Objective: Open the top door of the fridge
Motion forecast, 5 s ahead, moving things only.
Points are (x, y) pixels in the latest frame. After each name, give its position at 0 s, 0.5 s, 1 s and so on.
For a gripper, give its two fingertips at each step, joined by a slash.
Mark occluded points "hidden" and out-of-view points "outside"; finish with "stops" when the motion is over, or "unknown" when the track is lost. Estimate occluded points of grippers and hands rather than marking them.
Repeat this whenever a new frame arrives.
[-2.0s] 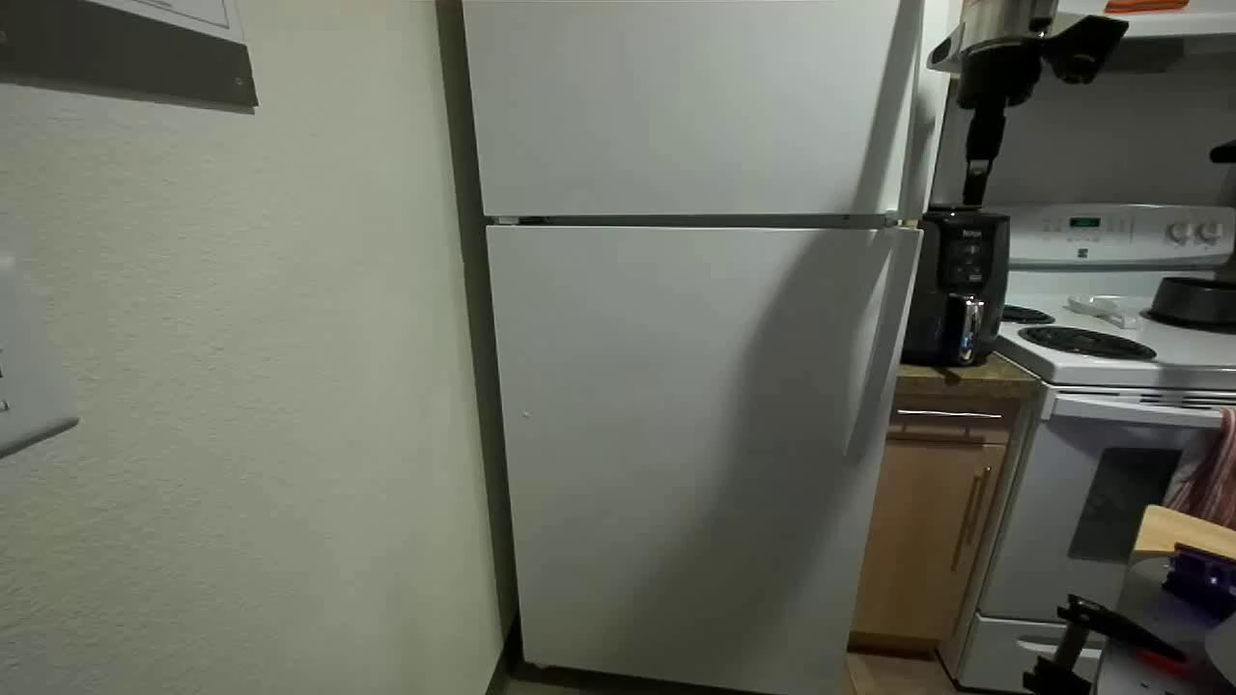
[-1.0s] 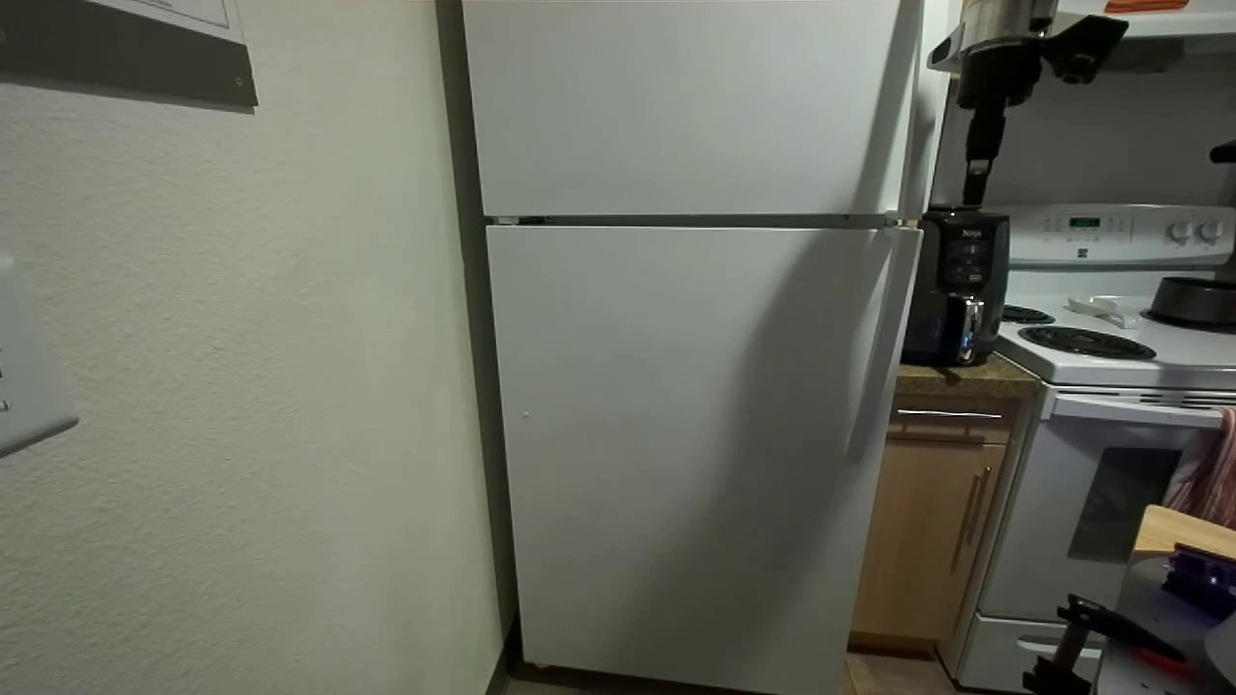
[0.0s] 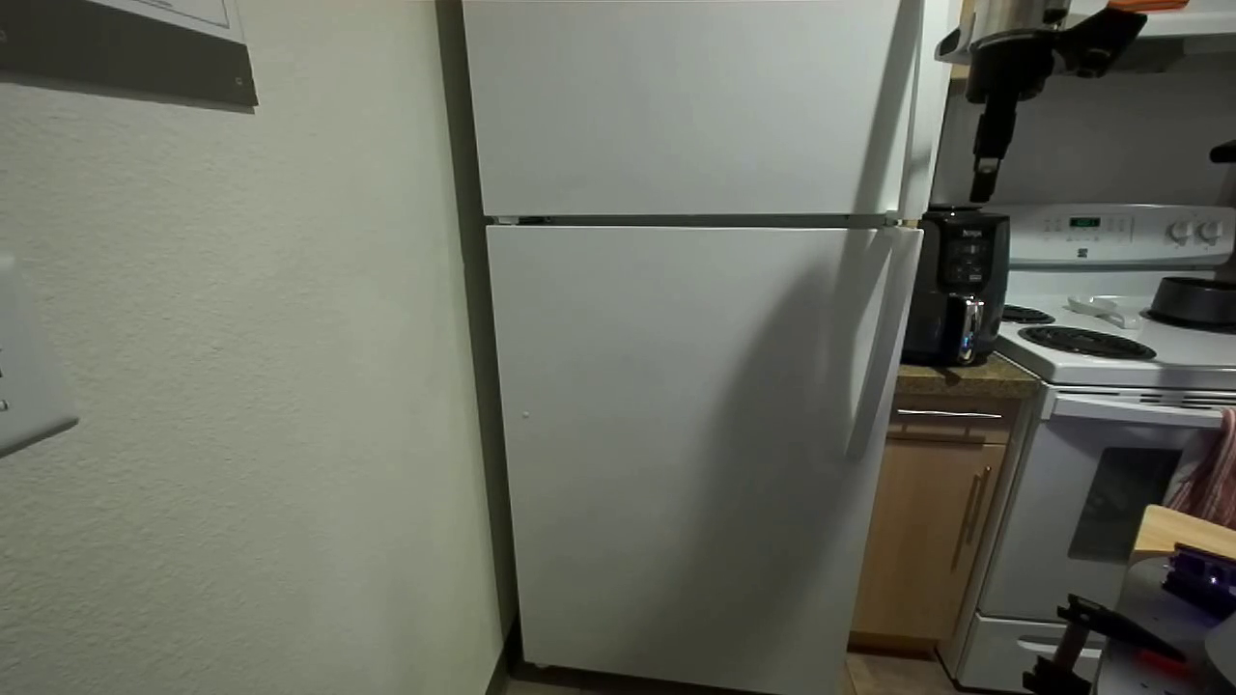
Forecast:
gripper: (979, 202)/(980, 198) (992, 214)/(987, 215) (997, 241)/(982, 254) (979, 230)/(956, 248) (966, 208)/(939, 227) (953, 176)/(922, 193) (950, 174)/(919, 191) (948, 194)/(917, 211) (929, 195)/(898, 209) (919, 188)/(888, 203) (918, 179)/(887, 193)

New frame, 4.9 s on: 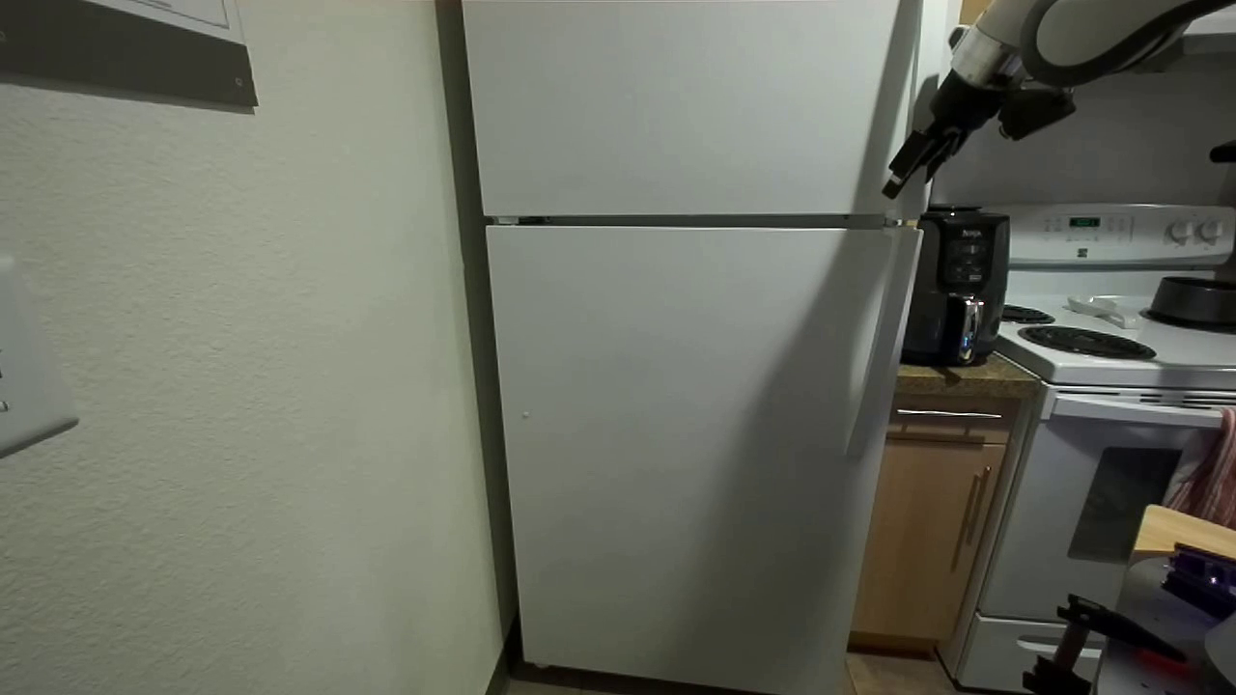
gripper: (918, 181)/(887, 196) (919, 172)/(888, 185) (919, 172)/(888, 185) (919, 166)/(888, 179) (945, 153)/(916, 165) (941, 151)/(915, 162) (921, 165)/(894, 177) (906, 175)/(882, 186) (899, 183)/(889, 187) stops

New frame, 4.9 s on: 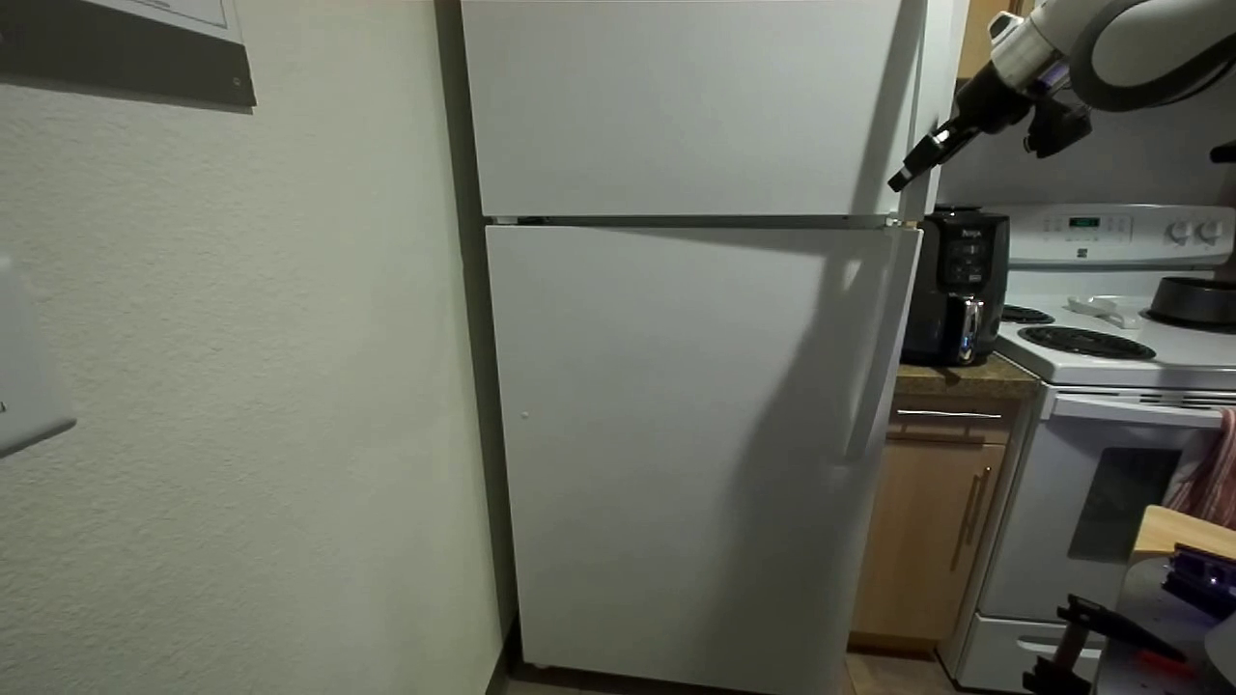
gripper: (901, 183)/(891, 188) (915, 168)/(901, 179) (921, 169)/(903, 181) (921, 169)/(903, 181) (928, 164)/(905, 180) (936, 170)/(913, 185) (935, 172)/(913, 186) (929, 174)/(908, 187) (921, 177)/(902, 189) (920, 176)/(905, 183) (929, 157)/(921, 157)

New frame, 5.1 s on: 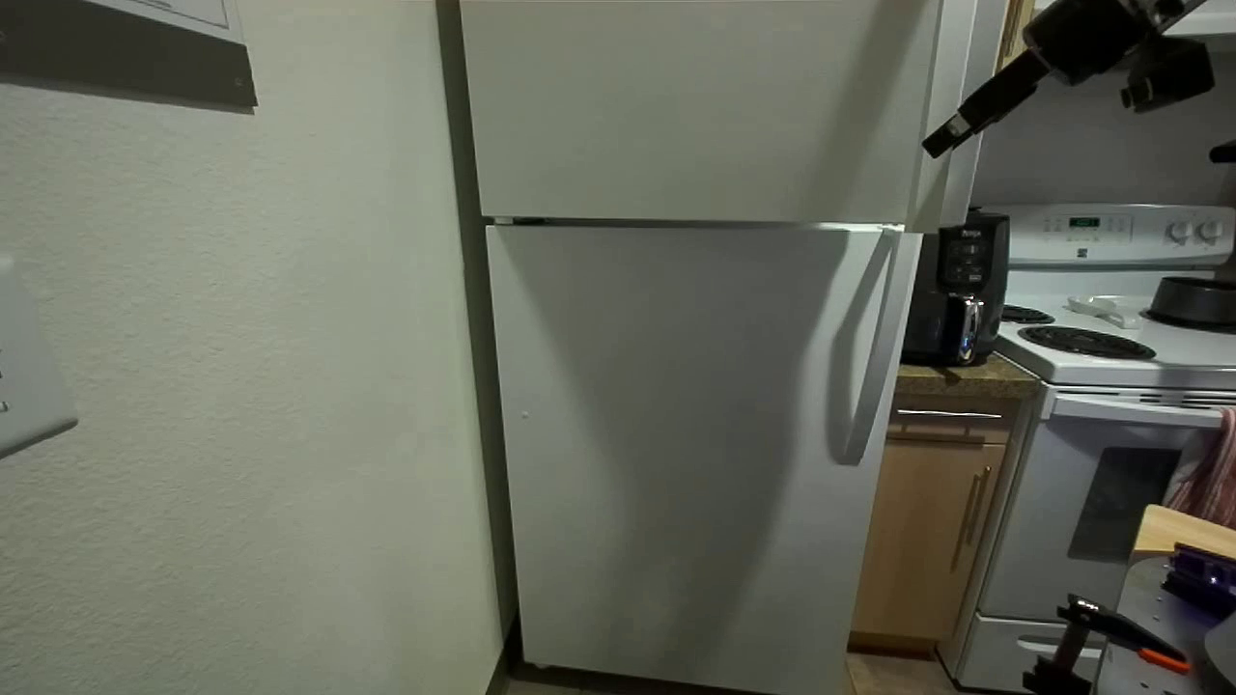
gripper: (933, 154)/(927, 153) (994, 104)/(1012, 82) (1007, 101)/(1005, 83) (958, 155)/(927, 155) (952, 159)/(924, 159) (951, 159)/(930, 160) (951, 163)/(938, 165) (951, 166)/(945, 169) (950, 169)/(955, 170) (955, 159)/(973, 156) (961, 127)/(994, 116)

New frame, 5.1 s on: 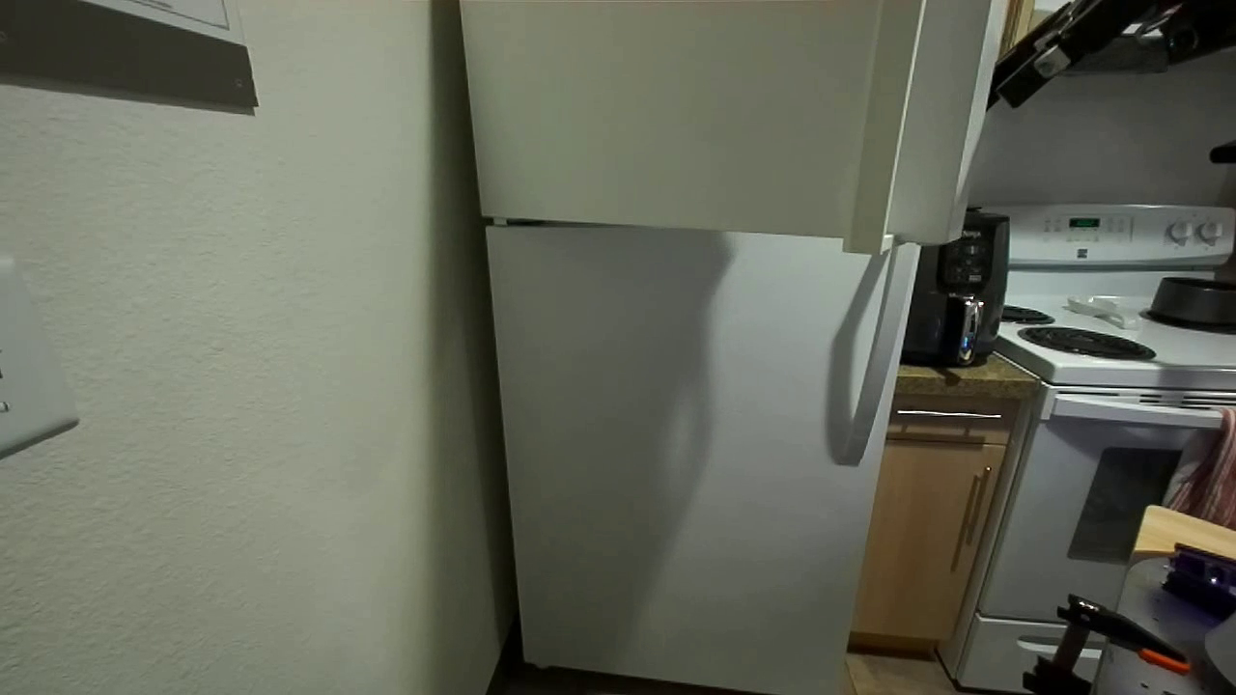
gripper: (964, 116)/(1002, 101) (977, 69)/(1032, 42) (980, 33)/outside (976, 37)/(1044, 10) (974, 63)/(1061, 48) (983, 69)/(1085, 60) (983, 69)/(1083, 61) (982, 69)/(1083, 61) (982, 69)/(1083, 61) (982, 67)/(1083, 59) (950, 54)/(1071, 45)

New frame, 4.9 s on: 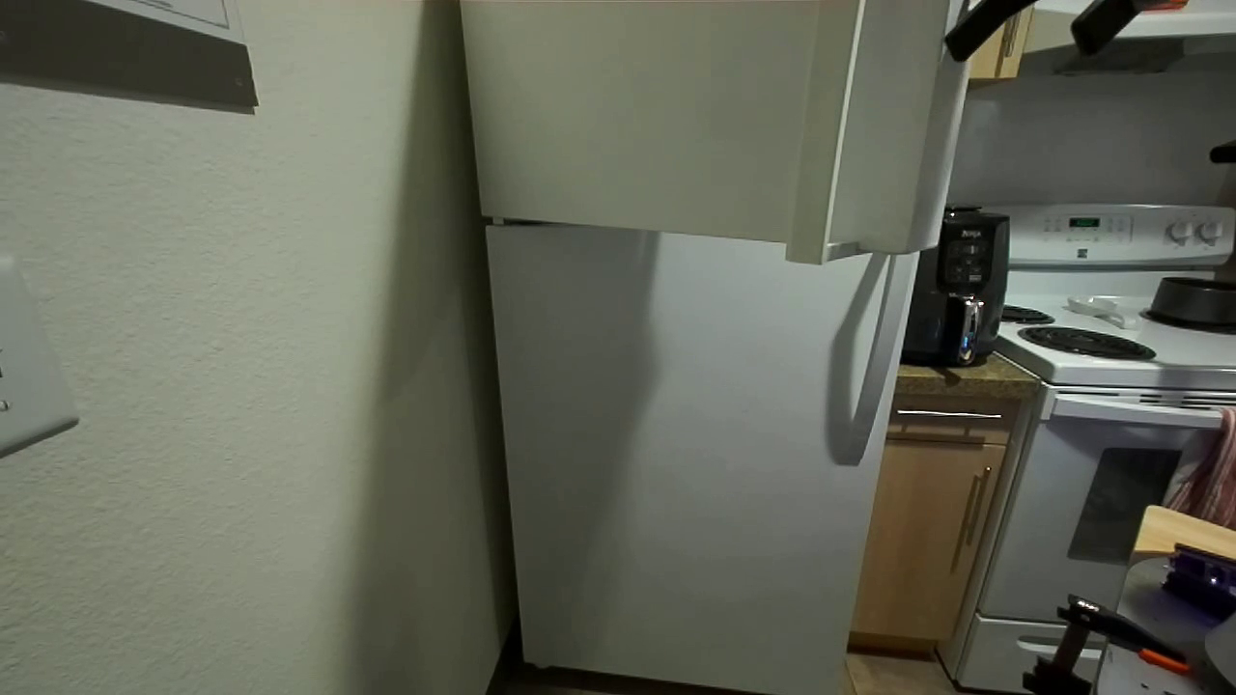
gripper: (956, 53)/(1074, 44) (970, 47)/(1160, 25) (1028, 25)/outside outside outside (1024, 22)/outside (990, 51)/(1101, 15) (976, 75)/(1052, 53) (973, 86)/(1022, 78) (936, 85)/(964, 90) (904, 88)/(931, 98)

